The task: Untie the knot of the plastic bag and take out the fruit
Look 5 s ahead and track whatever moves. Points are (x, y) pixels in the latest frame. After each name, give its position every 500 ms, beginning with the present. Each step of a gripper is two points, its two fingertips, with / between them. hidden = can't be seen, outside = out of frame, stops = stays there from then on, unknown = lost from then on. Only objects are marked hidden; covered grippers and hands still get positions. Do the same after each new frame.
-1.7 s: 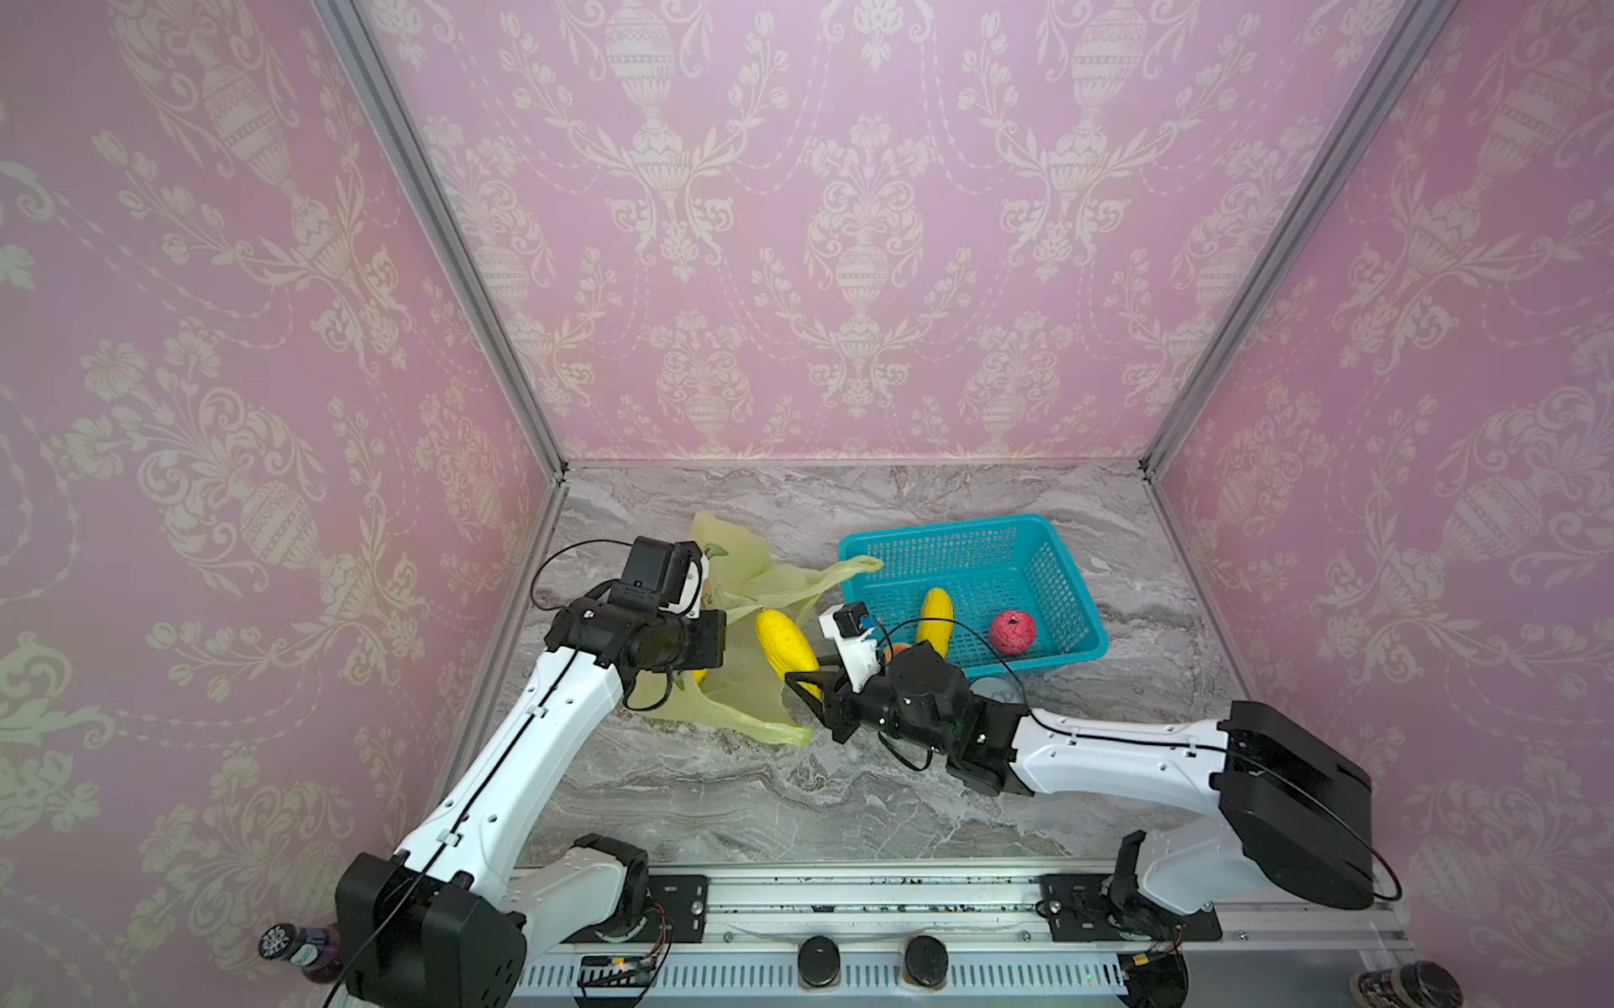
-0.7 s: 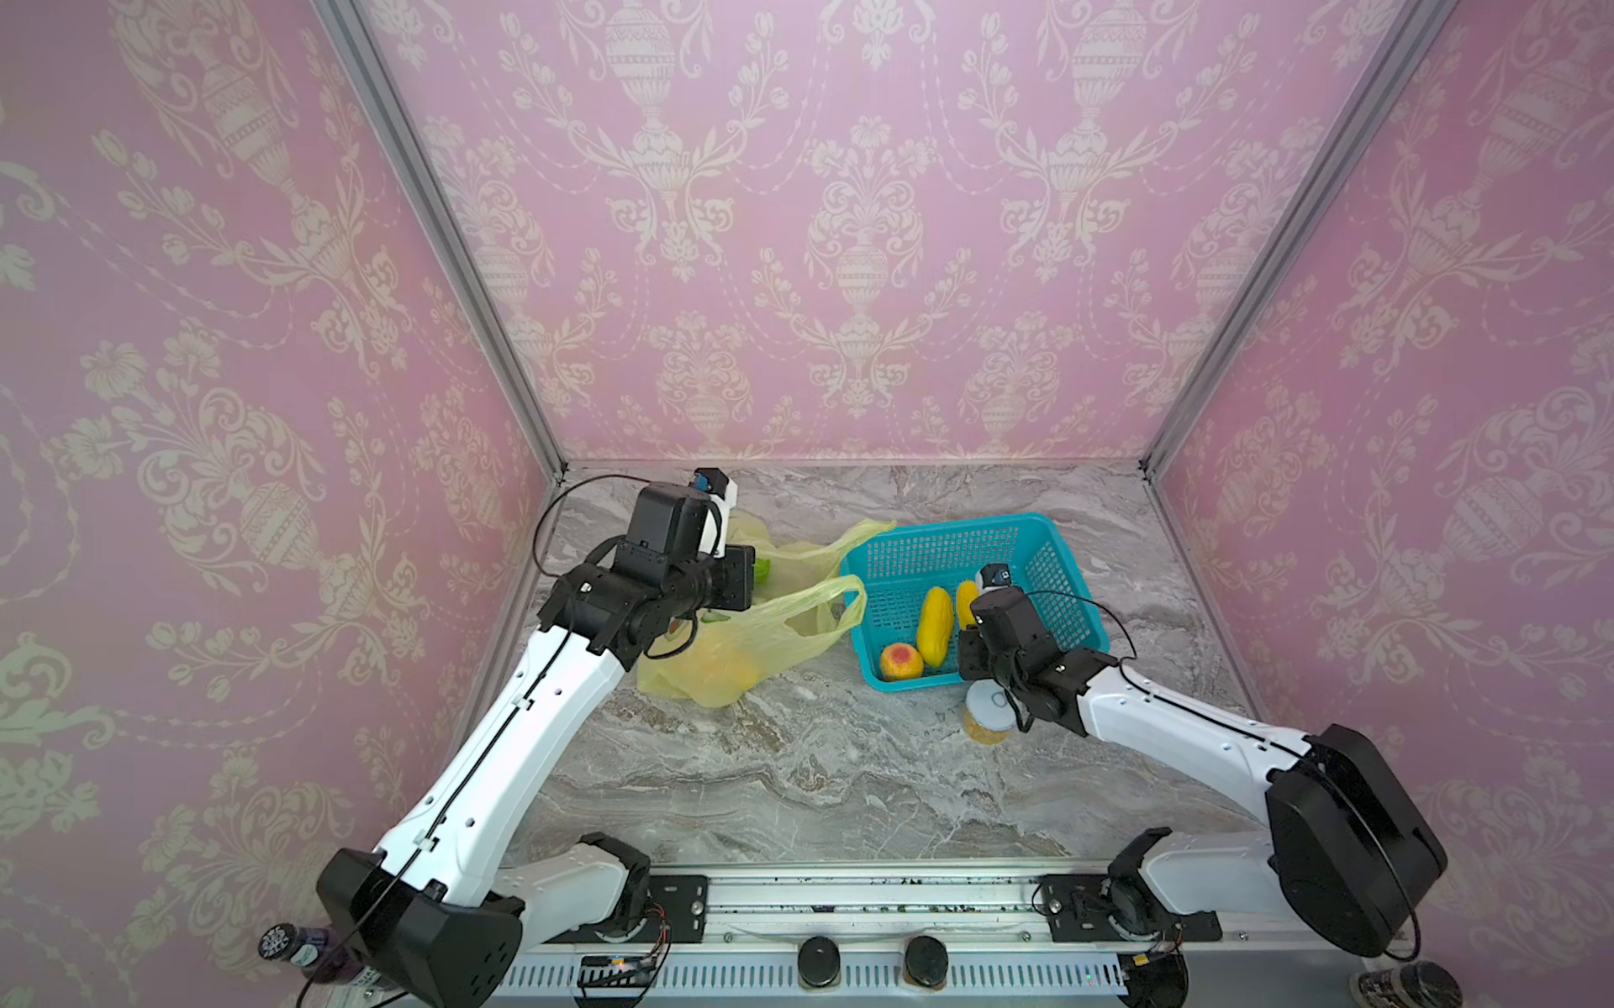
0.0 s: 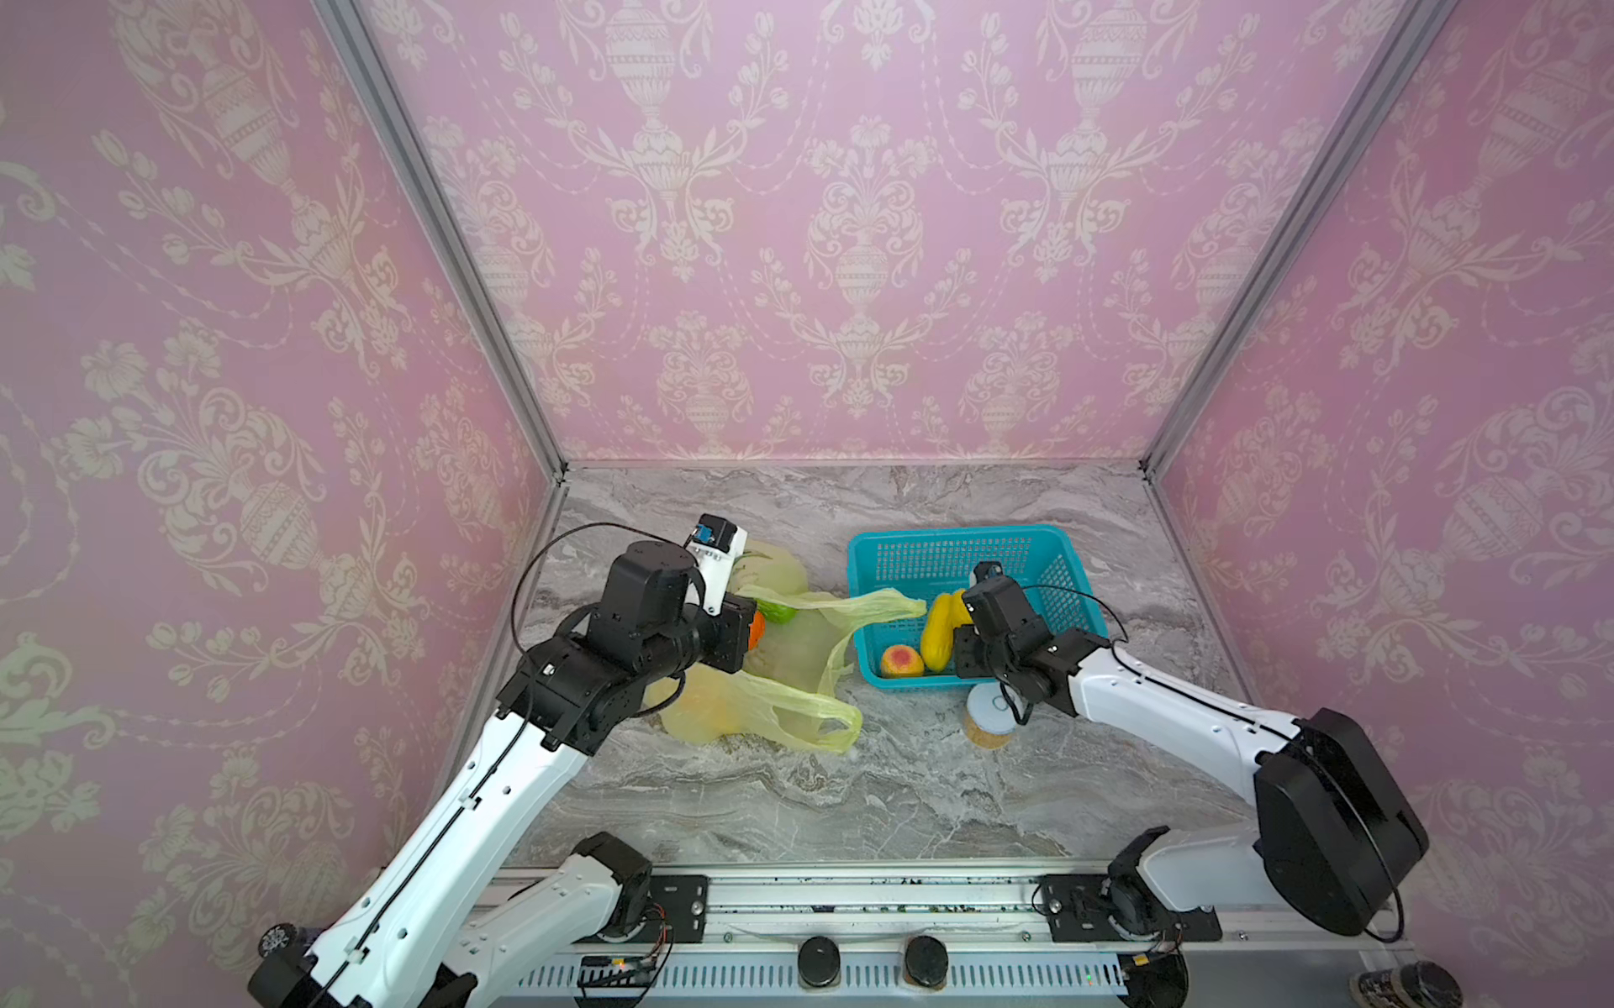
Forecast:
long orange mango: (699, 711) (699, 711) (697, 709) (695, 708) (694, 708) (687, 704) hidden hidden (810, 690) (888, 663) (976, 635)
round yellow lemon: (661, 693) (661, 693) (659, 689) (658, 684) (658, 683) (658, 683) (658, 683) (661, 680) (704, 664) (721, 658) (721, 658)
robot's right gripper: (962, 642)/(977, 641) (943, 633)/(992, 630) (878, 678)/(903, 658) (806, 685)/(828, 670) (740, 715)/(766, 693) (706, 720)/(727, 701) (676, 712)/(707, 687) (698, 715)/(715, 703) (779, 721)/(795, 706) (874, 705)/(888, 687) (987, 649)/(1010, 643)

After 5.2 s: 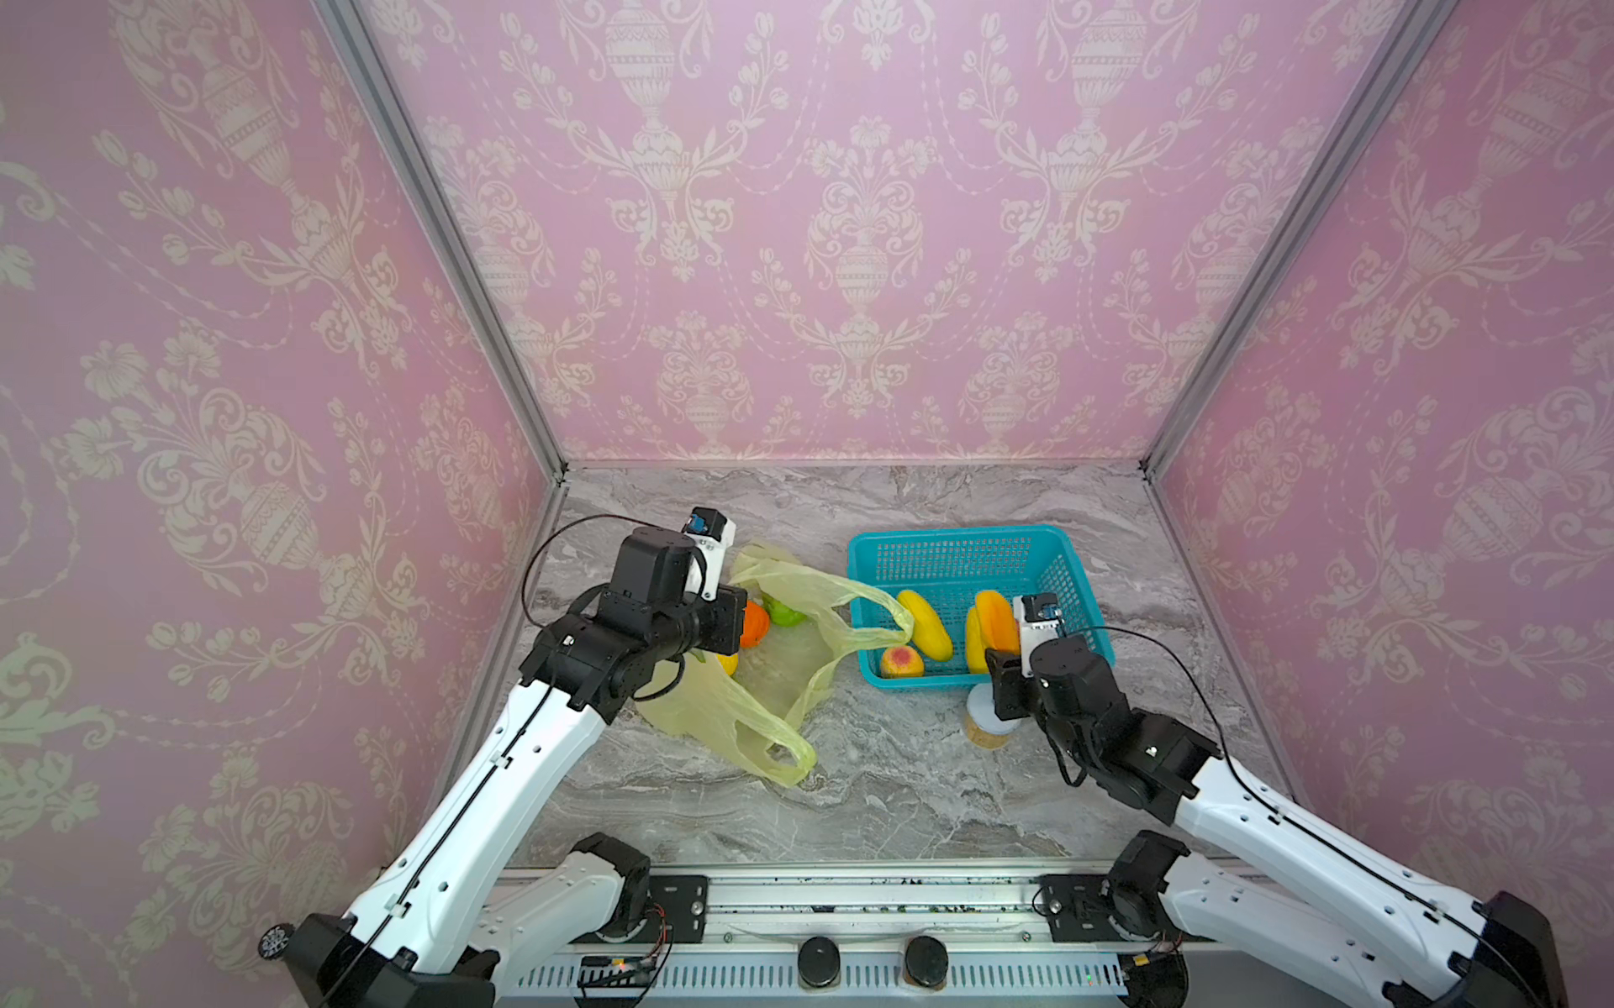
long orange mango: (999, 627) (974, 623) (951, 638) stops
robot's left gripper: (741, 601)/(743, 601) (741, 601)/(743, 601) (740, 601)/(742, 602) (741, 601)/(742, 602) (741, 601)/(742, 602) (746, 604)/(748, 604) (759, 603)/(760, 604) stops
robot's right gripper: (987, 653)/(1011, 649) (964, 639)/(985, 638) (943, 638)/(980, 637) (950, 620)/(979, 614) (831, 707)/(848, 689) (780, 687)/(796, 672) (745, 671)/(773, 647) (721, 655)/(768, 621) (735, 643)/(775, 618) (727, 627)/(778, 603) (758, 642)/(780, 631)

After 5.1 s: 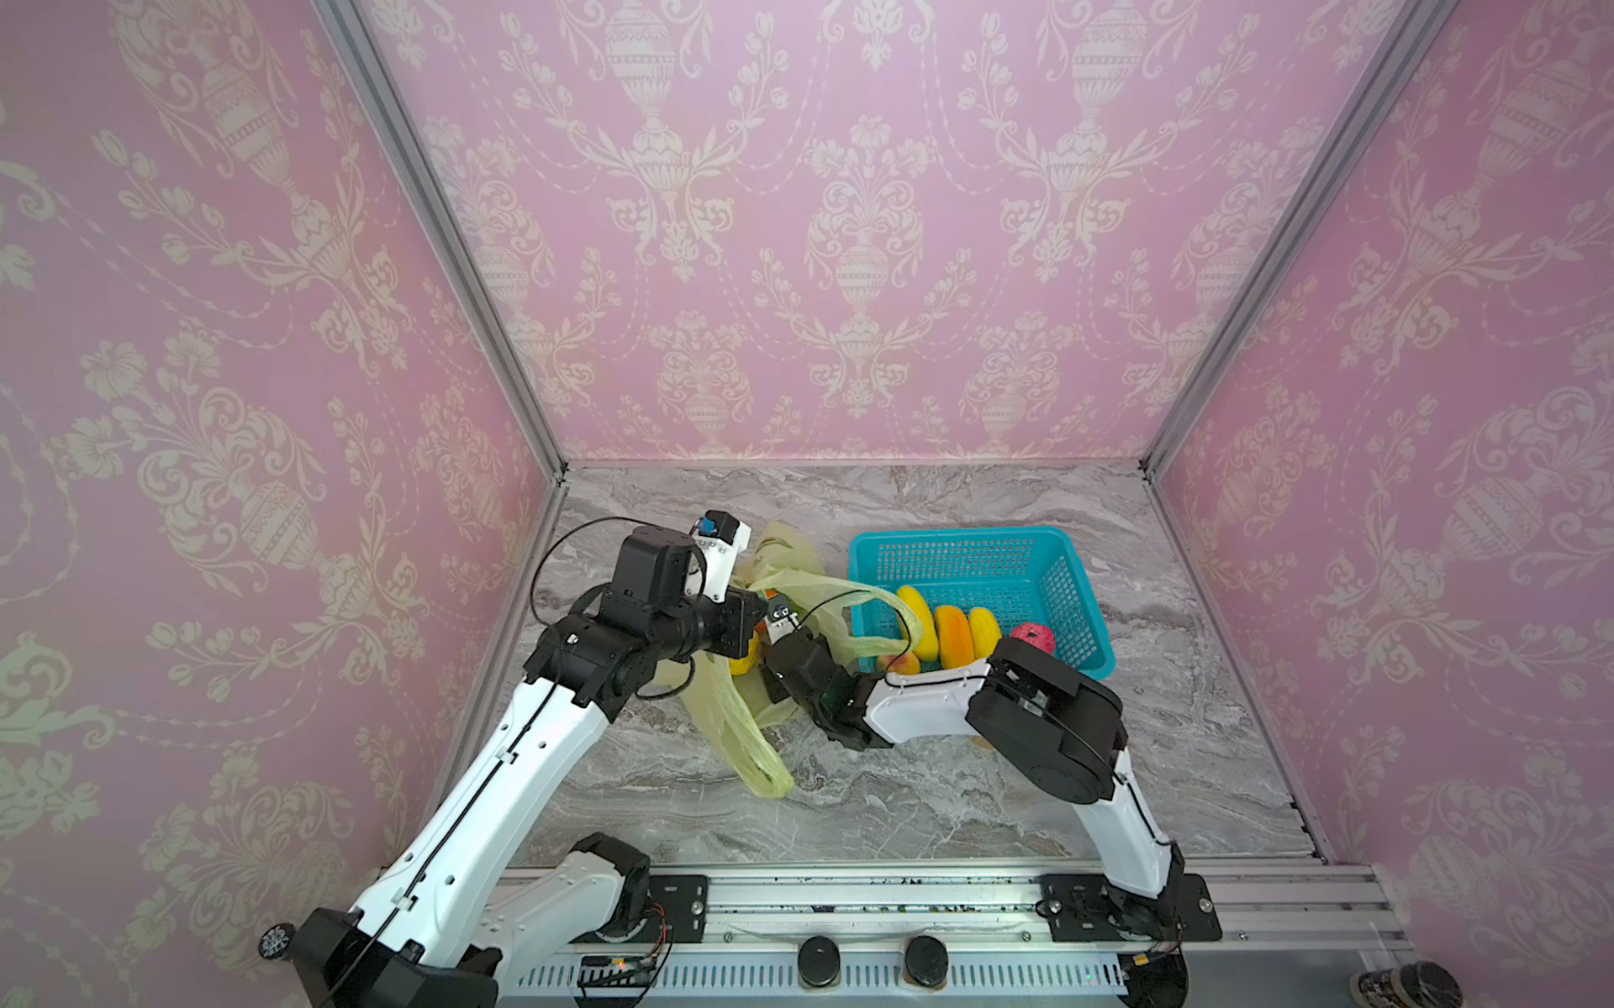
round yellow lemon: (744, 655) (735, 660) (741, 659) (751, 658) (762, 656) (791, 665) (863, 646) (1006, 604) (1005, 616) (999, 612) hidden
robot's right gripper: (763, 645)/(782, 635) (776, 690)/(787, 683) (726, 683)/(773, 652) (713, 668)/(759, 645) (741, 668)/(777, 650) (762, 687)/(797, 666) (836, 664)/(875, 645) (983, 615)/(1023, 617) (977, 632)/(1015, 635) (986, 615)/(1023, 621) (986, 601)/(1042, 618)

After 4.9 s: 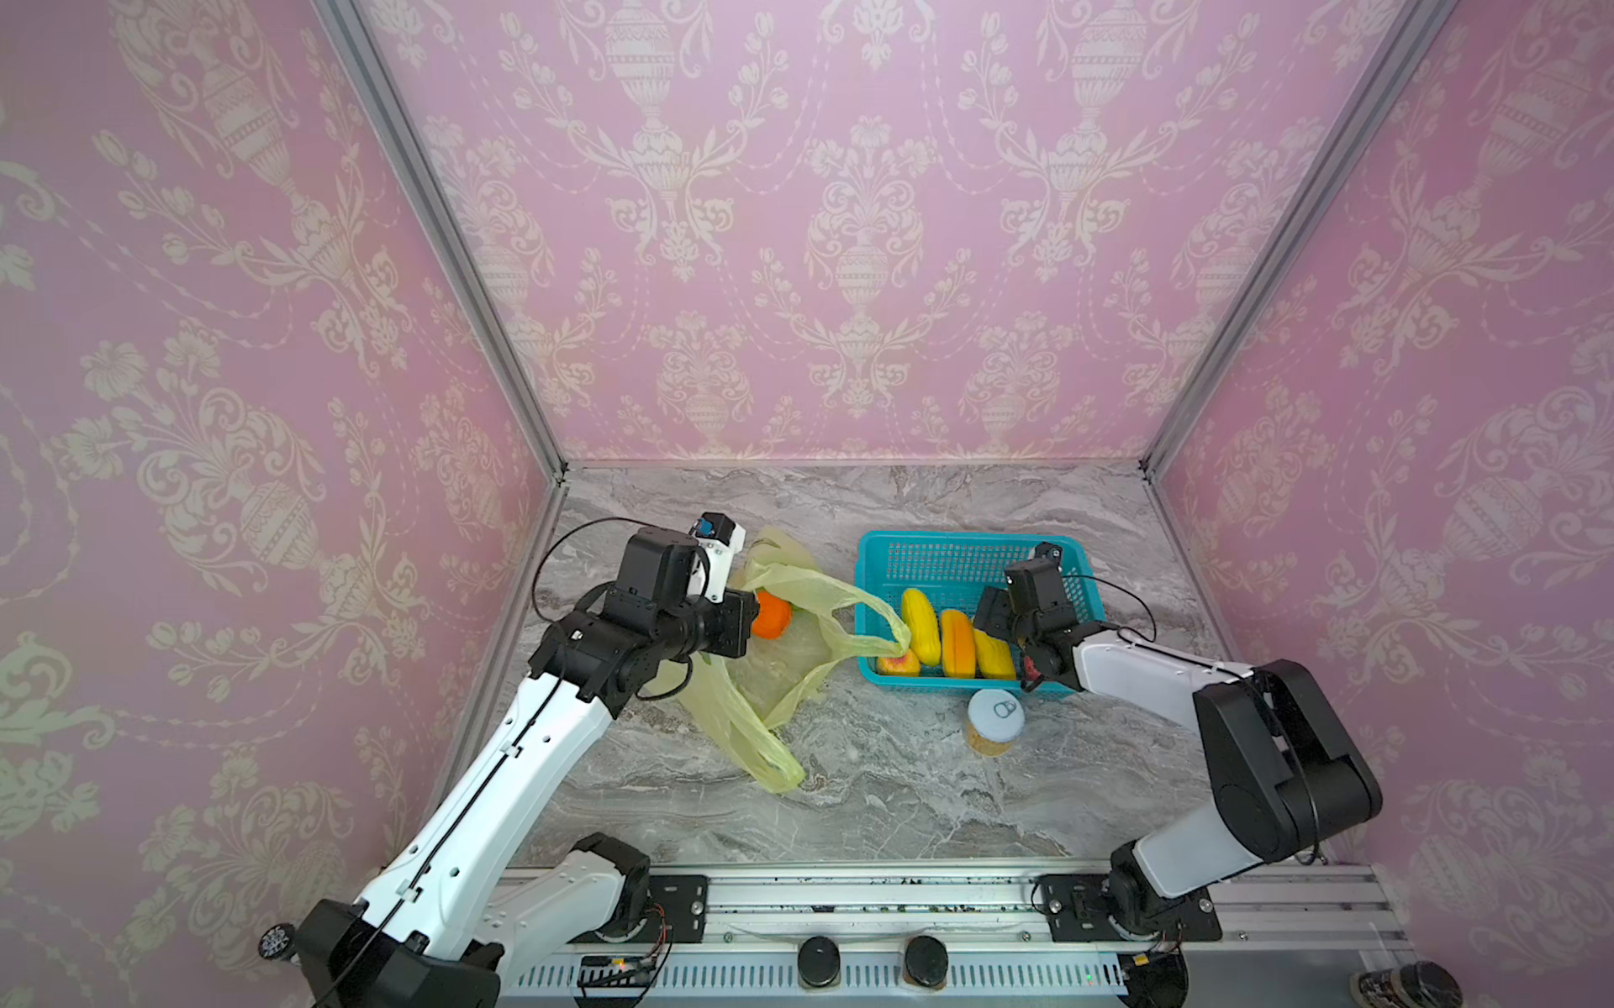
round orange: (769, 612) (769, 612) (769, 612) (769, 612) (769, 612) (768, 610) (766, 613) (782, 638) (842, 666) (974, 611) (1020, 620)
robot's right gripper: (986, 601)/(1038, 616) (987, 592)/(1034, 598) (864, 690)/(885, 667) (790, 713)/(804, 695) (742, 677)/(771, 652) (731, 642)/(782, 608) (753, 633)/(780, 614) (784, 651)/(810, 633) (826, 691)/(852, 667) (960, 626)/(993, 617) (1006, 629)/(1038, 631)

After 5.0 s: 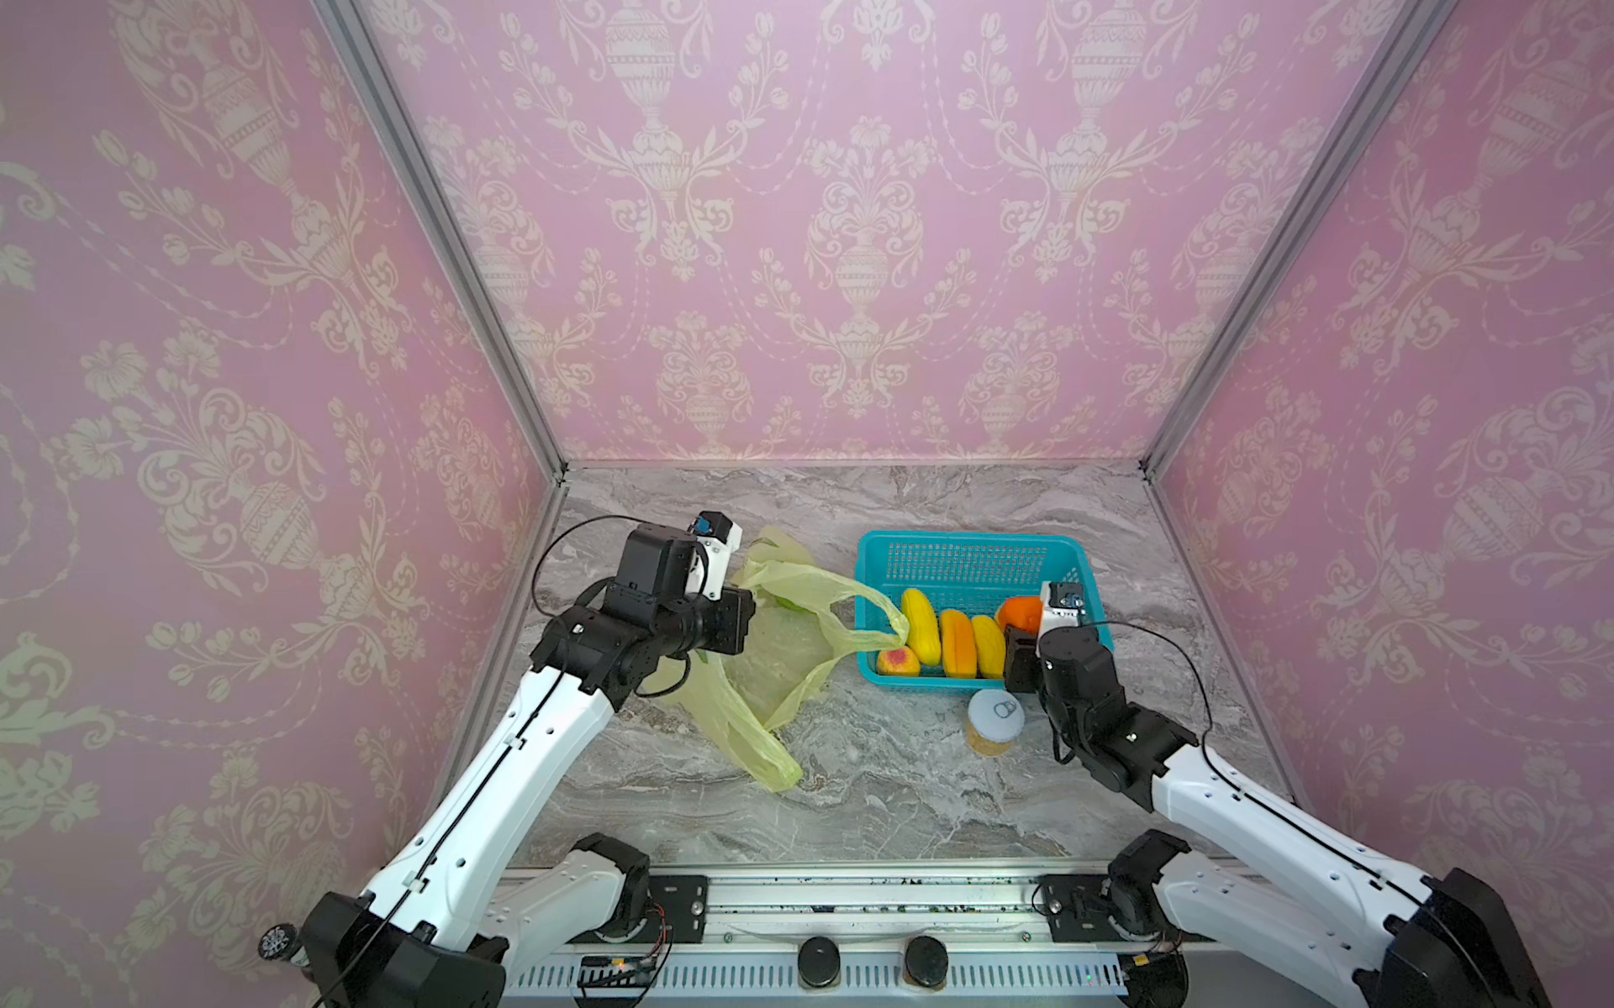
round orange: (1021, 620) (996, 620) (977, 601) (967, 595) stops
robot's right gripper: (1007, 629)/(1040, 630) (980, 631)/(1009, 631) (962, 605)/(990, 607) (956, 592)/(1006, 595) (920, 640)/(954, 616) (832, 712)/(851, 680) (796, 691)/(809, 673) (773, 685)/(781, 672) (755, 646)/(765, 628) (770, 631)/(782, 594) (798, 609)/(810, 571)

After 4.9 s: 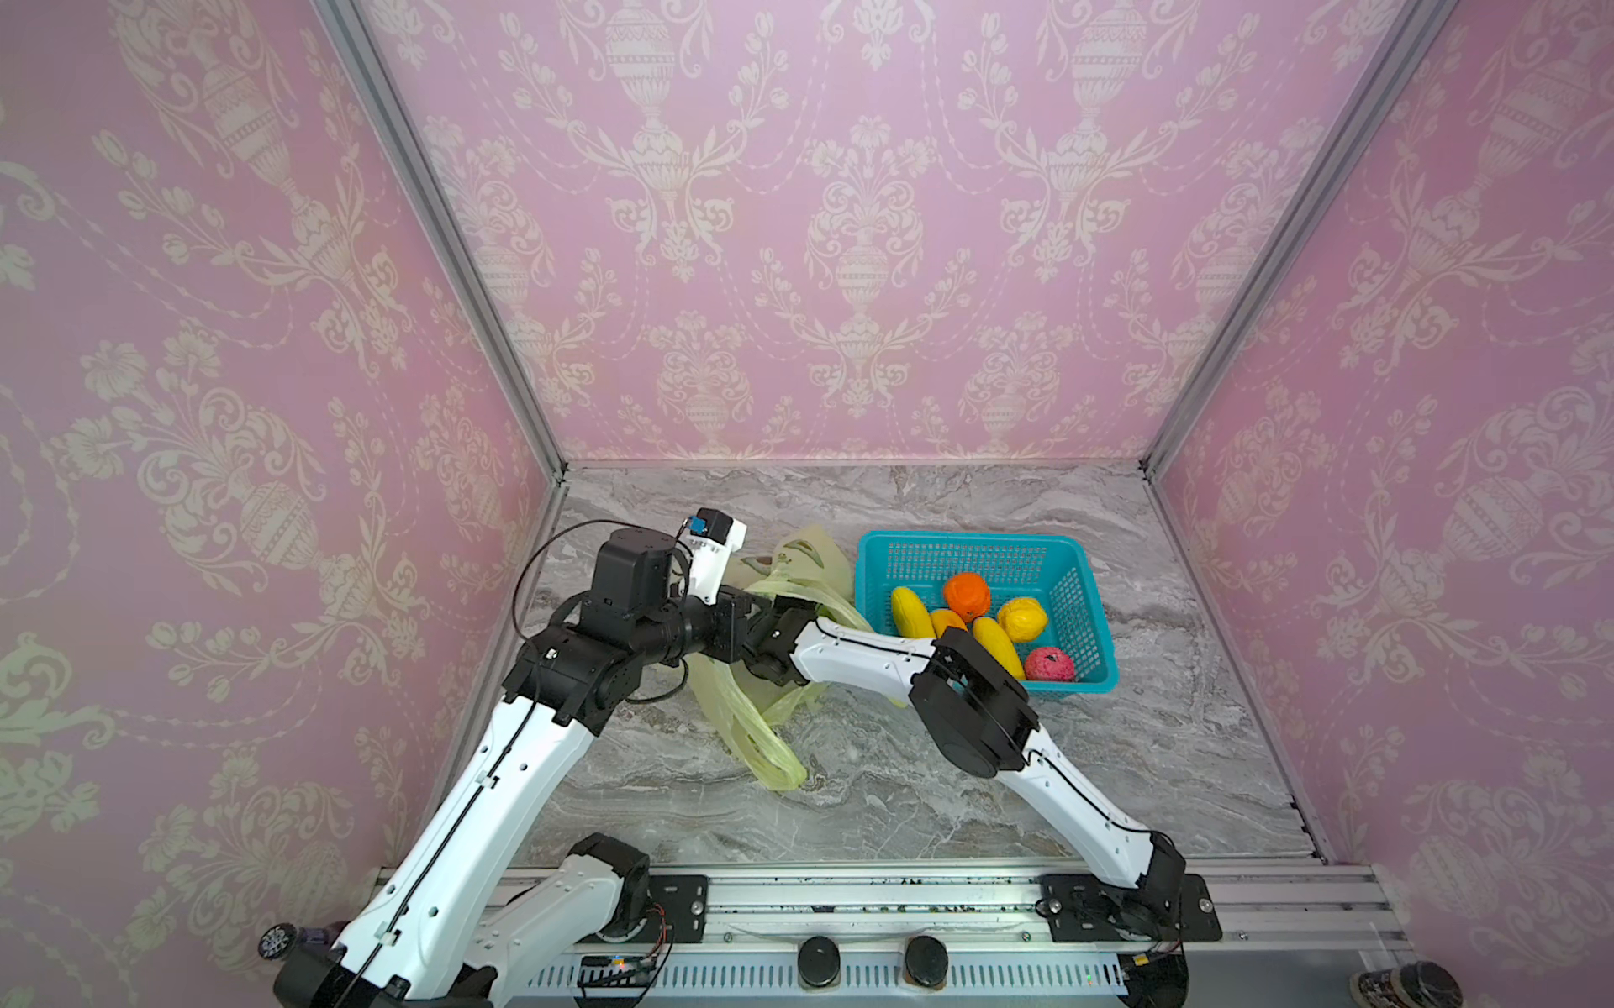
yellow plastic bag: (769, 648) (769, 648) (767, 655) (756, 647) (752, 641) (751, 640) (751, 640) (751, 639) (743, 622) (738, 573) (735, 555)
round orange: (966, 595) (966, 595) (966, 595) (966, 595) (966, 595) (966, 595) hidden hidden (1004, 590) stops
green apple: hidden hidden hidden (804, 678) (899, 650) (969, 622) hidden hidden (933, 595) stops
robot's left gripper: (768, 606)/(769, 607) (763, 604)/(764, 604) (747, 602)/(749, 603) (730, 602)/(732, 602) (729, 601)/(731, 602) (729, 601)/(731, 602) (728, 601)/(730, 601) (728, 601)/(729, 601) (710, 595)/(712, 595) (716, 505)/(718, 505) (726, 522)/(734, 521)
robot's right gripper: (795, 609)/(807, 571) (805, 609)/(814, 585) (768, 659)/(782, 631) (782, 687)/(802, 654) (866, 677)/(890, 643) (966, 600)/(998, 595) (926, 609)/(955, 606) (920, 586)/(949, 584) (917, 578)/(971, 576) (938, 587)/(994, 577) (1010, 616)/(1071, 619)

